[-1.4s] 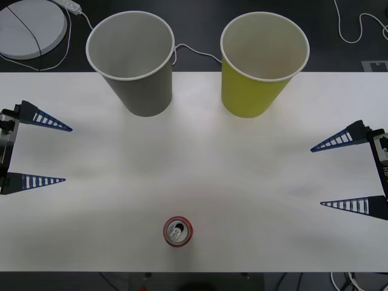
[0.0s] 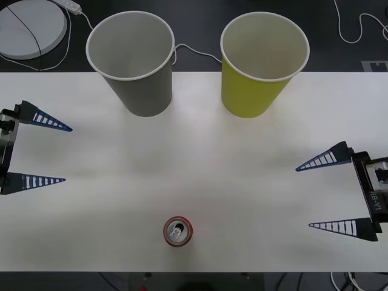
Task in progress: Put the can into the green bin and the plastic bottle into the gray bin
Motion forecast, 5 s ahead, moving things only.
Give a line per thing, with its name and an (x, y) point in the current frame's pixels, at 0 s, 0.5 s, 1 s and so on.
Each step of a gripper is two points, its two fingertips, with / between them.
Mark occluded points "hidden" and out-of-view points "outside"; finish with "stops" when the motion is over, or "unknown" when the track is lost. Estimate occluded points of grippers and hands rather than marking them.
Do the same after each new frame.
red soda can: (178, 232) (178, 232) (178, 232) (178, 232) (178, 232) (178, 232) (178, 232) (178, 231) (176, 229) (180, 226) (202, 213)
robot's right gripper: (311, 224)/(298, 172) (283, 227)/(276, 178) (259, 237)/(256, 190) (235, 245)/(235, 200) (210, 253)/(211, 208) (188, 252)/(192, 208) (174, 255)/(179, 211) (165, 254)/(171, 210) (165, 239)/(167, 223) (168, 232)/(170, 222) (191, 222)/(192, 211)

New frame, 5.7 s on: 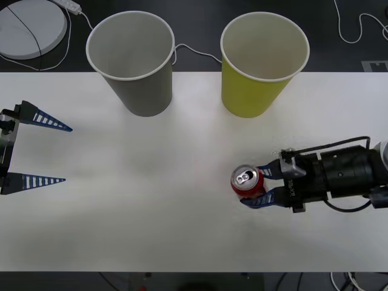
red soda can: (249, 184) (291, 163) (335, 131) (354, 96) (327, 63) (293, 36) (276, 18) (278, 13) (262, 48) (250, 70) (250, 70)
robot's right gripper: (241, 195)/(240, 185) (279, 173)/(279, 164) (327, 137)/(328, 129) (342, 103)/(346, 96) (311, 76)/(315, 68) (278, 45)/(283, 38) (263, 27)/(270, 20) (269, 25)/(275, 18) (265, 34)/(286, 7) (281, 53)/(299, 21) (296, 83)/(306, 47)

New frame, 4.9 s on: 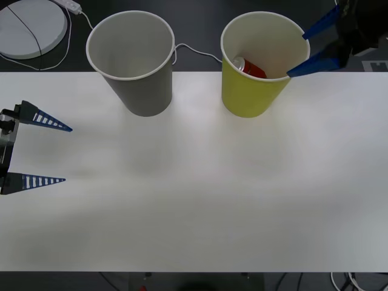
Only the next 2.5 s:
robot's right gripper: (291, 74)/(304, 39) (311, 112)/(311, 70) (329, 152)/(321, 105) (334, 182)/(323, 133) (331, 194)/(321, 145) (330, 194)/(321, 145)

